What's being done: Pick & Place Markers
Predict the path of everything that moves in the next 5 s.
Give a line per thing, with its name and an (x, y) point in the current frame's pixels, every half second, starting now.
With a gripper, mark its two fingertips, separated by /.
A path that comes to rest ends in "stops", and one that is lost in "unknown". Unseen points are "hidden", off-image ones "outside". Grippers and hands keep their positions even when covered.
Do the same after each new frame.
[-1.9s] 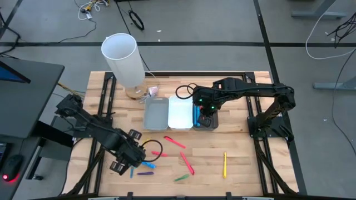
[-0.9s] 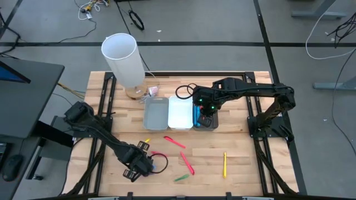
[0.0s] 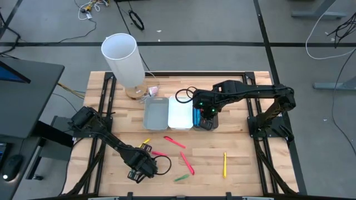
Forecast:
blue marker: hidden hidden hidden (153, 158) (168, 145) (181, 132) (185, 125) (186, 121) (188, 112) stops
robot's left gripper: (143, 163)/(141, 167) (143, 164)/(143, 166) (144, 164)/(143, 167) (154, 160)/(154, 163) (169, 147)/(169, 150) (182, 132)/(183, 135) (186, 127)/(187, 130) (188, 122)/(189, 125) (190, 112)/(191, 115) stops
robot's right gripper: (202, 117)/(202, 117) (203, 119)/(203, 119) (203, 119)/(203, 119) (203, 119)/(203, 119) (204, 113)/(204, 113) (199, 106)/(199, 106) (190, 101)/(190, 101) (189, 96)/(191, 89) (189, 105)/(189, 93) (184, 109)/(184, 97) (182, 111)/(182, 104)

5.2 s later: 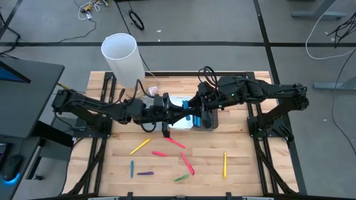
blue marker: (186, 109) (185, 108) (186, 109) (204, 103) (214, 107) (215, 105) (212, 104) (209, 110) (208, 113) (206, 115) (206, 116)
robot's right gripper: (183, 111)/(183, 106) (183, 109)/(183, 108) (184, 110)/(184, 108) (200, 103)/(201, 102) (211, 105)/(213, 105) (213, 101)/(214, 101) (209, 100)/(211, 100) (207, 108)/(208, 107) (206, 111)/(208, 111) (205, 113)/(206, 113) (201, 116)/(208, 115)

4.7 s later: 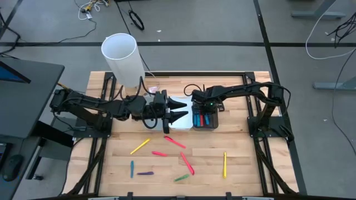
red marker: (201, 116) (204, 118) (206, 117) (209, 116) hidden hidden hidden hidden (209, 116) stops
blue marker: (199, 116) (201, 119) (204, 119) (206, 118) hidden hidden hidden hidden hidden hidden hidden
robot's left gripper: (187, 106)/(188, 113) (187, 106)/(188, 113) (187, 108)/(188, 115) (187, 112)/(188, 119) (188, 118)/(187, 125) (187, 120)/(187, 126) (174, 118)/(176, 125) (156, 126)/(158, 131) (141, 139)/(143, 142) (130, 141)/(133, 144) (127, 147)/(130, 150)
robot's right gripper: (203, 114)/(206, 114) (201, 114)/(207, 113) (198, 107)/(203, 107) (193, 101)/(196, 100) (190, 121)/(191, 117) (189, 132)/(187, 128) (189, 134)/(187, 129) (189, 133)/(186, 129) stops

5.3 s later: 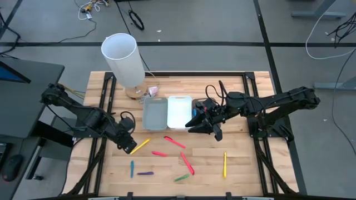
robot's left gripper: (130, 141)/(133, 145) (132, 140)/(135, 145) (132, 139)/(137, 146) (129, 144)/(135, 150) (135, 144)/(140, 151) (135, 145)/(139, 151) (136, 145)/(139, 150) (137, 147)/(139, 150) (139, 146)/(140, 147) (143, 150)/(144, 151) (142, 149)/(143, 150)
robot's right gripper: (189, 131)/(186, 127) (189, 132)/(186, 127) (189, 132)/(186, 128) (189, 132)/(186, 128) (189, 133)/(186, 128) (188, 132)/(186, 127) (188, 132)/(186, 127) (188, 132)/(186, 127) (188, 132)/(186, 127) (188, 131)/(186, 127) (196, 115)/(194, 110)

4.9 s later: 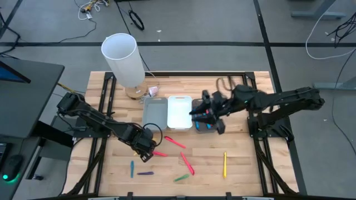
yellow pen: (143, 148) (145, 149) (154, 144) (162, 126) (167, 110) (173, 109) (176, 112) stops
robot's left gripper: (142, 149)/(143, 150) (144, 151)/(145, 152) (152, 146)/(153, 147) (163, 127)/(163, 127) (167, 112)/(168, 111) (173, 112)/(174, 112) (177, 113)/(178, 113) stops
robot's right gripper: (191, 120)/(189, 115) (213, 105)/(210, 100) (214, 105)/(211, 99) (215, 105)/(212, 99) (214, 106)/(212, 100) (214, 107)/(211, 101) (213, 108)/(211, 101) stops

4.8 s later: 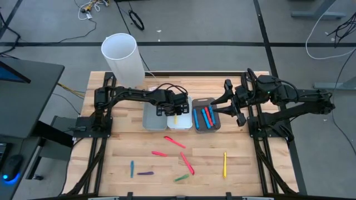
robot's left gripper: (175, 114)/(179, 114) (175, 114)/(180, 114) (179, 115)/(183, 115) (181, 110)/(184, 111) (183, 113)/(185, 116) (185, 120)/(185, 126) (185, 126)/(184, 132) stops
robot's right gripper: (213, 110)/(211, 104) (213, 110)/(211, 104) (213, 112)/(211, 106) (213, 112)/(211, 106) (213, 112)/(211, 106) (213, 113)/(211, 108) (213, 113)/(211, 108) (214, 115)/(212, 110) (215, 114)/(213, 108) (227, 101)/(226, 96) (237, 101)/(237, 97)

